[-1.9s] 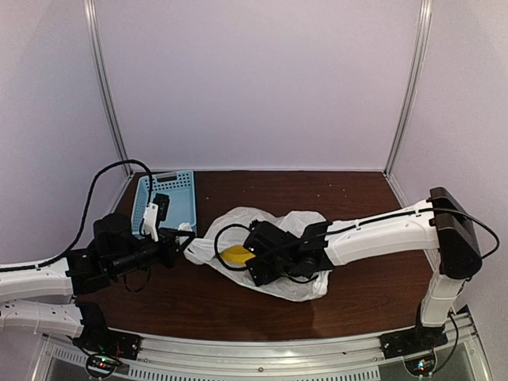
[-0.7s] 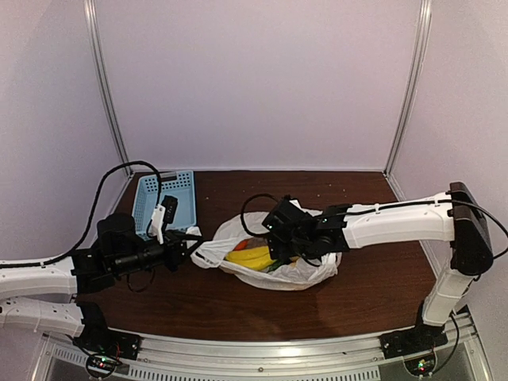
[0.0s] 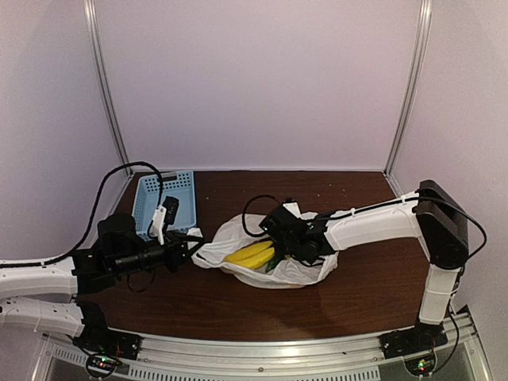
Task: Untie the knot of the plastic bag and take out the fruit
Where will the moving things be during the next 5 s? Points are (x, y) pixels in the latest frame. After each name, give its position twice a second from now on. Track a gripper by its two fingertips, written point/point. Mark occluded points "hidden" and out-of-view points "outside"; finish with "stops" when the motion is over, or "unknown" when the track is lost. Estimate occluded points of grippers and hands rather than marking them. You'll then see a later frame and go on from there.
white plastic bag: (271, 249) (271, 248) (272, 248) (272, 248) (270, 248) (270, 246) (271, 245) (276, 243) stops
yellow banana bunch: (253, 255) (256, 255) (256, 256) (255, 255) (252, 255) (255, 242) (260, 236) (264, 227) (257, 202) (240, 168) (219, 159)
robot's left gripper: (203, 239)/(203, 239) (208, 239)/(208, 239) (209, 235)/(209, 235) (208, 234)/(208, 234) (208, 235)/(208, 235) (206, 231)/(206, 231) (202, 214)/(202, 214) (199, 214)/(199, 214) (206, 219)/(206, 219) (199, 211)/(204, 212) (177, 195)/(202, 202)
robot's right gripper: (283, 237)/(296, 236) (273, 215)/(275, 215) (265, 235)/(280, 232) (258, 242)/(280, 238) (253, 249)/(261, 248) (263, 228)/(267, 228) (289, 225)/(292, 224) (302, 219)/(306, 218) (288, 204)/(291, 204) (274, 162)/(278, 162) (261, 143)/(265, 144)

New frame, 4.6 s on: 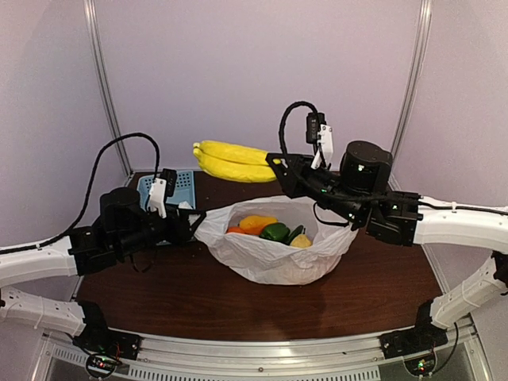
white plastic bag: (278, 240) (276, 242) (275, 244) (272, 248) (266, 251) (269, 250) (272, 248) (272, 248) (272, 248) (272, 248) (278, 240)
yellow banana bunch: (235, 161) (214, 159) (194, 157) (183, 184) (175, 206) (172, 216) (170, 222) stops
robot's left gripper: (192, 209)/(204, 212) (174, 191)/(199, 198) (156, 192)/(181, 194) (124, 196)/(150, 196) (119, 191)/(144, 192) (129, 190)/(152, 194) (150, 193)/(166, 202) (178, 225)/(189, 236) (186, 231)/(196, 237) (189, 227)/(192, 228) (204, 191)/(204, 191)
robot's right gripper: (270, 157)/(273, 157) (251, 140)/(255, 140) (221, 145)/(225, 145) (205, 181)/(209, 180) (195, 194)/(199, 192) (180, 198)/(200, 191) (188, 160)/(216, 152) (249, 191)/(277, 174) (266, 216)/(290, 193) (266, 224)/(281, 207) (292, 169)/(292, 169)

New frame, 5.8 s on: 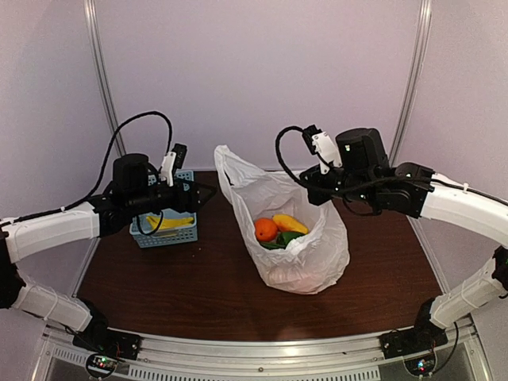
white plastic bag: (287, 226) (286, 227) (286, 227) (287, 228) (287, 231) (287, 233) (285, 236) (282, 241) (283, 239) stops
robot's left gripper: (198, 186)/(216, 190) (200, 216)/(218, 212) (230, 225)/(253, 219) (233, 236)/(239, 235) (237, 249)/(237, 249) (239, 242)/(239, 242) (237, 244)/(237, 244) (234, 249)/(234, 249) (232, 254)/(232, 254) stops
robot's right gripper: (302, 176)/(302, 176) (300, 170)/(300, 170) (299, 174)/(299, 174) (305, 173)/(305, 173) (296, 178)/(320, 170) (264, 180)/(285, 167) (255, 247)/(273, 235) (282, 286)/(301, 274) (258, 242)/(279, 233) (254, 232)/(272, 226) (246, 231)/(268, 225)

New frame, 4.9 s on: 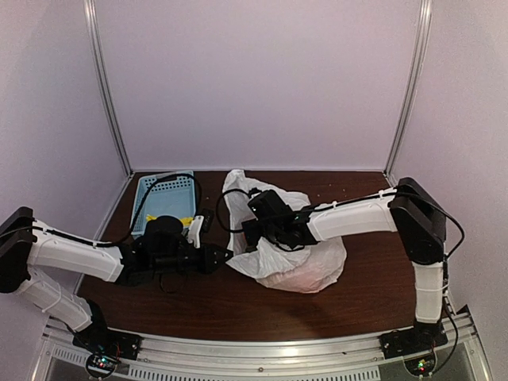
round orange fruit: hidden hidden hidden (263, 223) (255, 205) (240, 181) (208, 192) (182, 209) (180, 211) (173, 215) (167, 215)
robot's left gripper: (232, 254)/(232, 254) (232, 254)/(232, 254) (232, 254)/(232, 254) (232, 251)/(232, 251) (232, 250)/(232, 250) (184, 214)/(209, 214) (126, 188)/(151, 188) (107, 183)/(135, 184) (108, 184)/(137, 185) stops
robot's right gripper: (246, 229)/(268, 223) (246, 230)/(264, 225) (250, 229)/(268, 224) (254, 227)/(272, 219) (246, 195)/(265, 189) (229, 175)/(249, 169) (189, 193)/(209, 185) (171, 211)/(189, 202) (177, 205)/(194, 198) (173, 208)/(195, 199) (170, 209)/(194, 199)

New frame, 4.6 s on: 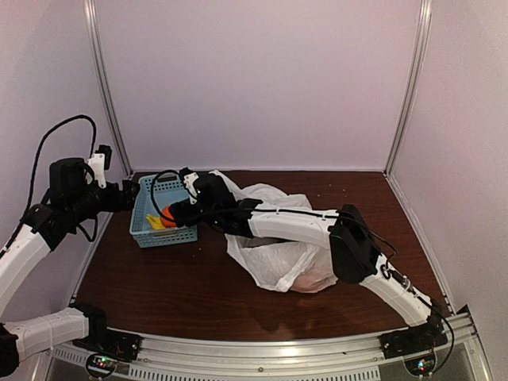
round orange fruit: (171, 216) (167, 215) (159, 221) (160, 221) hidden hidden hidden hidden hidden hidden hidden
robot's left gripper: (111, 185)/(139, 186) (111, 185)/(139, 186) (122, 187)/(148, 190) (177, 194)/(196, 198) (212, 214)/(229, 214) (226, 223)/(234, 223) (232, 232)/(237, 233) (236, 237)/(236, 237) stops
robot's right gripper: (172, 208)/(195, 199) (168, 207)/(192, 197) (164, 167)/(193, 154) (227, 206)/(248, 195) (241, 216)/(260, 207) (240, 232)/(257, 224) (255, 230)/(272, 222) (269, 234)/(292, 225) (271, 232)/(296, 225) (277, 229)/(293, 225) (277, 225)/(292, 221)

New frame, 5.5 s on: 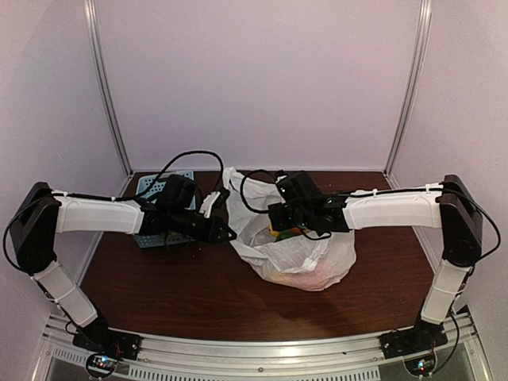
white plastic bag: (291, 235) (292, 237) (292, 238) (291, 239) (292, 239) (292, 240) (293, 240) (296, 246) (299, 255) (306, 255) (306, 257)
robot's left gripper: (236, 237)/(236, 237) (236, 240)/(236, 240) (236, 240)/(236, 240) (236, 239)/(236, 239) (236, 239)/(236, 239) (237, 240)/(237, 240) (237, 240)/(237, 240) (233, 243)/(233, 243) (244, 258)/(244, 258) (245, 264)/(245, 264) (245, 265)/(245, 265)
robot's right gripper: (270, 214)/(288, 210) (267, 228)/(294, 219) (267, 230)/(291, 217) (265, 229)/(280, 217) (271, 225)/(278, 219) (270, 202)/(278, 198) (269, 248)/(288, 236) (284, 286)/(303, 273) (285, 309)/(306, 293) (274, 265)/(301, 247) (281, 267)/(304, 247)

